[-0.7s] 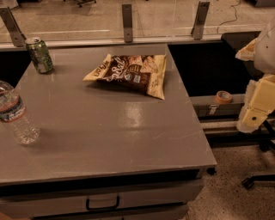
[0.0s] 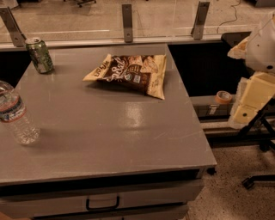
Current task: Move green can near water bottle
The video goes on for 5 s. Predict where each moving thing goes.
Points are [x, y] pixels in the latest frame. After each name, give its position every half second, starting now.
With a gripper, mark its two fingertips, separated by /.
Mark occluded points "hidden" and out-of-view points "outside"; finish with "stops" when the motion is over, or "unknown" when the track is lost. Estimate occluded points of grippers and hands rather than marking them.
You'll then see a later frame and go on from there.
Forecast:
robot gripper with yellow fingers: [234, 125]/[229, 54] [186, 106]/[184, 42] [154, 93]/[156, 32] [137, 86]/[142, 27] [111, 83]/[121, 28] [83, 78]/[96, 30] [71, 73]/[84, 29] [58, 73]/[73, 32] [42, 73]/[57, 40] [29, 68]/[43, 43] [23, 64]/[35, 44]

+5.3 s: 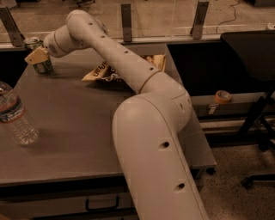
green can: [39, 55] [41, 52] [42, 48] [39, 54] [37, 59] [34, 67] [34, 80] [34, 91] [35, 98] [40, 104] [41, 106]
robot gripper with yellow fingers: [26, 60]/[34, 48] [29, 56]/[35, 44] [30, 53]/[36, 40] [28, 58]/[34, 46] [26, 64]/[32, 51] [24, 74]/[31, 59] [24, 87]/[31, 71] [26, 99]/[32, 81] [28, 106]/[34, 87] [36, 114]/[34, 86] [49, 104]/[47, 67]

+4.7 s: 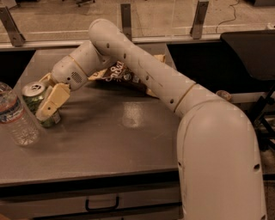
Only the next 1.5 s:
robot gripper with yellow fingers: [39, 116]/[34, 86] [54, 98]/[53, 57] [69, 79]/[72, 29] [80, 67]/[85, 9]

